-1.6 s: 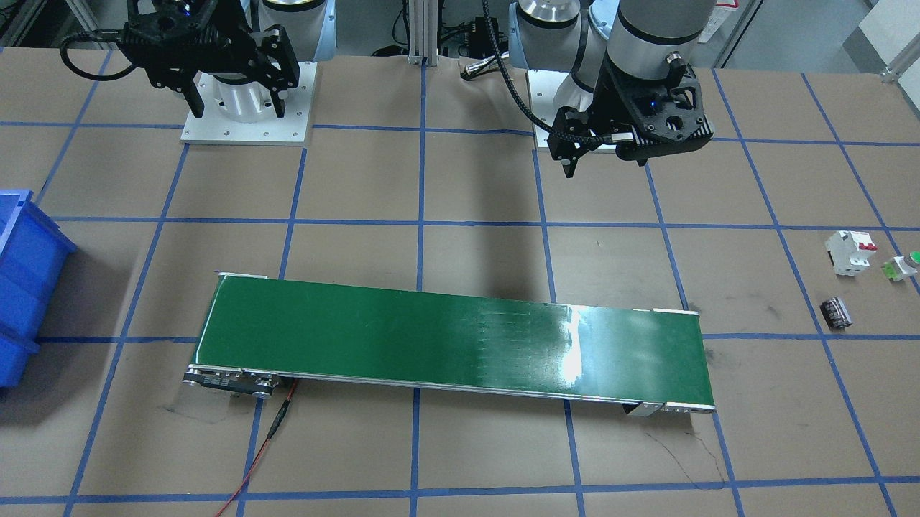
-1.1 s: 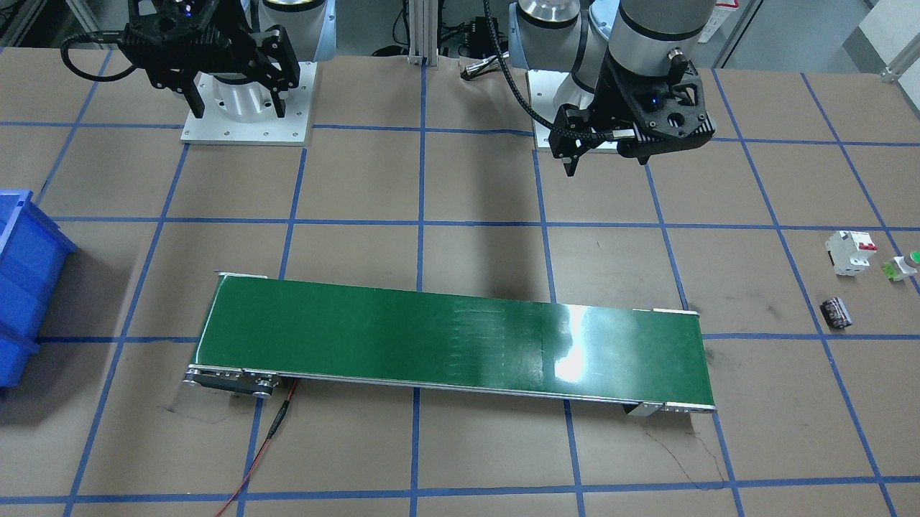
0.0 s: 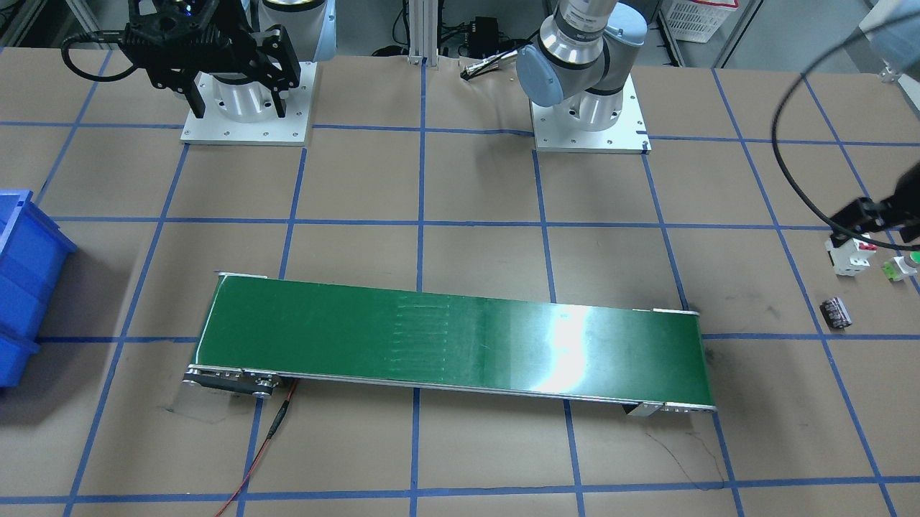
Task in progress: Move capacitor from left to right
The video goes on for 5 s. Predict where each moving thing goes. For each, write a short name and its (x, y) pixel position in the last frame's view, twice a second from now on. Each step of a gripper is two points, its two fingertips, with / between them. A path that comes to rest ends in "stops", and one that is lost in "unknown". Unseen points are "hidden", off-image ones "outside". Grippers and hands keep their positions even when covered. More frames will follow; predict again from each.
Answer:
small dark cylindrical capacitor: (835, 312) (835, 312) (835, 312) (835, 312) (835, 312) (835, 312) (838, 312) (830, 313) (777, 324) (724, 334) (682, 343)
robot's left gripper: (895, 236)/(831, 241) (919, 281)/(864, 284) (895, 318)/(846, 319) (880, 325)/(833, 325) (854, 313)/(812, 313) (849, 310)/(809, 311) (845, 310)/(817, 311) (844, 306)/(828, 307) (848, 303)/(830, 303) (754, 323)/(734, 321) (681, 337)/(661, 336)
robot's right gripper: (280, 116)/(206, 117) (280, 116)/(206, 117) (280, 116)/(207, 117) (279, 116)/(205, 117) (279, 116)/(205, 117) (279, 116)/(205, 116) (279, 113)/(204, 114) (278, 111)/(204, 112) (274, 111)/(199, 111) (272, 112)/(197, 111) (272, 137)/(198, 136)

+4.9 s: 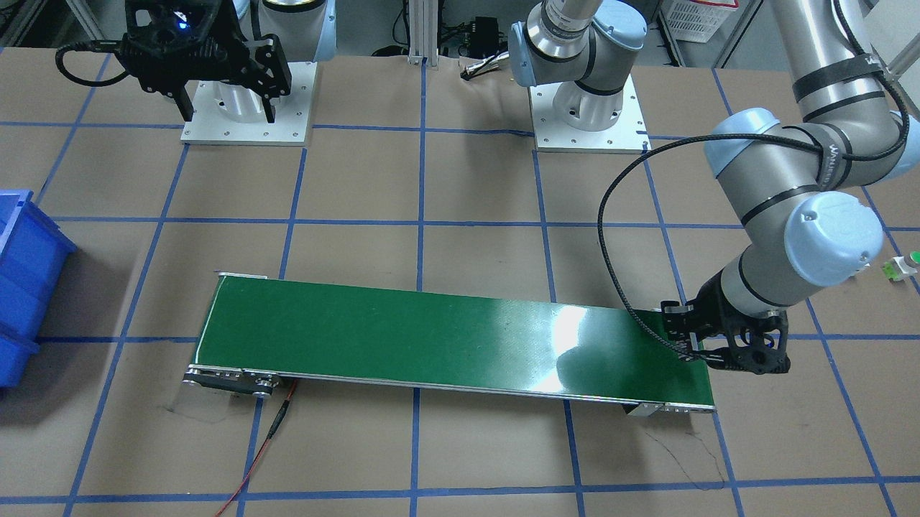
small dark cylindrical capacitor: (684, 342) (673, 347) (663, 353) (650, 358) (620, 356) (590, 355) (562, 353) (535, 352) (507, 349) (479, 347) (452, 344)
robot's left gripper: (694, 335)/(674, 333) (662, 343)/(642, 342) (661, 348)/(642, 347) (658, 350)/(638, 349) (667, 346)/(613, 345) (648, 286)/(588, 283) (663, 194)/(593, 189) (675, 188)/(601, 183) (673, 193)/(599, 188) stops
robot's right gripper: (270, 121)/(195, 120) (281, 203)/(211, 203) (289, 249)/(222, 250) (296, 283)/(234, 284) (289, 307)/(231, 313) (293, 325)/(237, 332) (305, 328)/(251, 336) stops

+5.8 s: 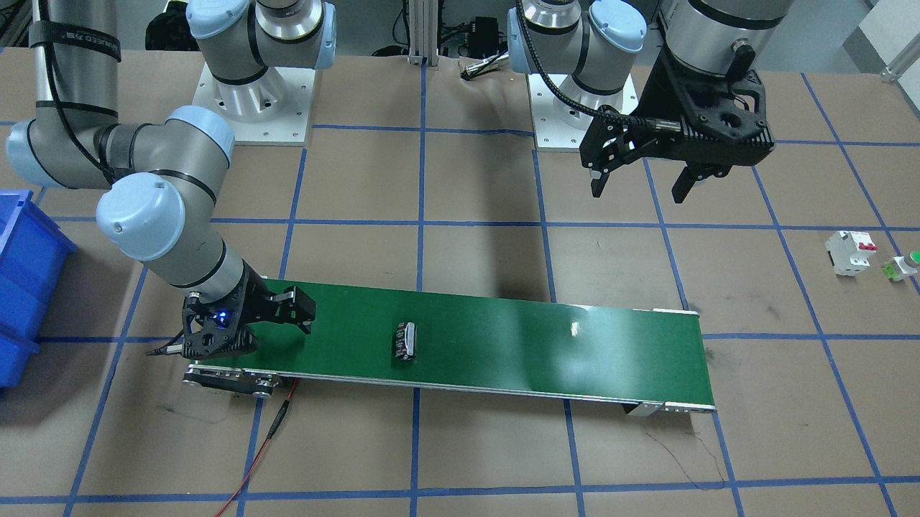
small dark cylindrical capacitor: (405, 340) (377, 338) (350, 336) (320, 333) (287, 329) (245, 323) (136, 297) hidden hidden hidden hidden
robot's right gripper: (308, 328)/(256, 336) (317, 328)/(265, 336) (325, 330)/(275, 333) (330, 329)/(281, 330) (307, 333)/(278, 332) (265, 324)/(245, 323) (161, 299)/(136, 298) outside outside outside outside

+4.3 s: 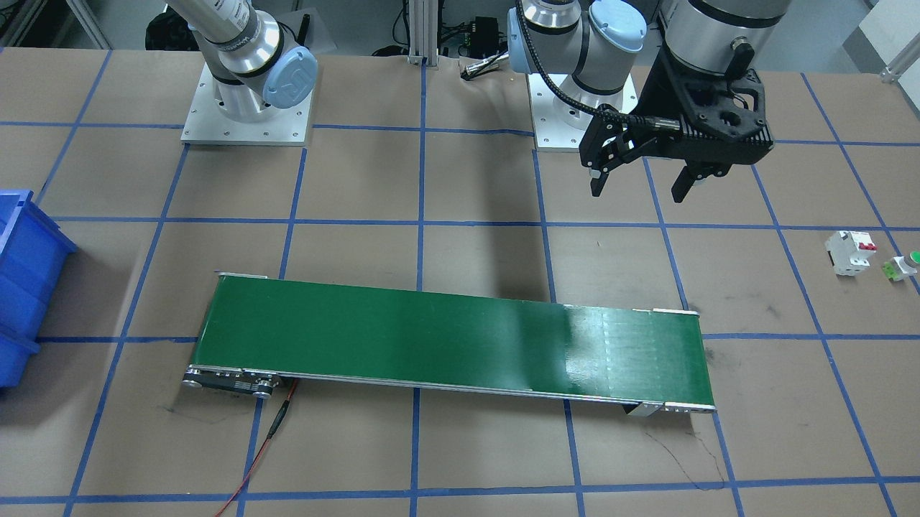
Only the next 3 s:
robot's right gripper: outside outside (6, 229)/outside (119, 209)/(41, 224) (238, 184)/(163, 191) (296, 179)/(224, 180) (290, 179)/(215, 180)

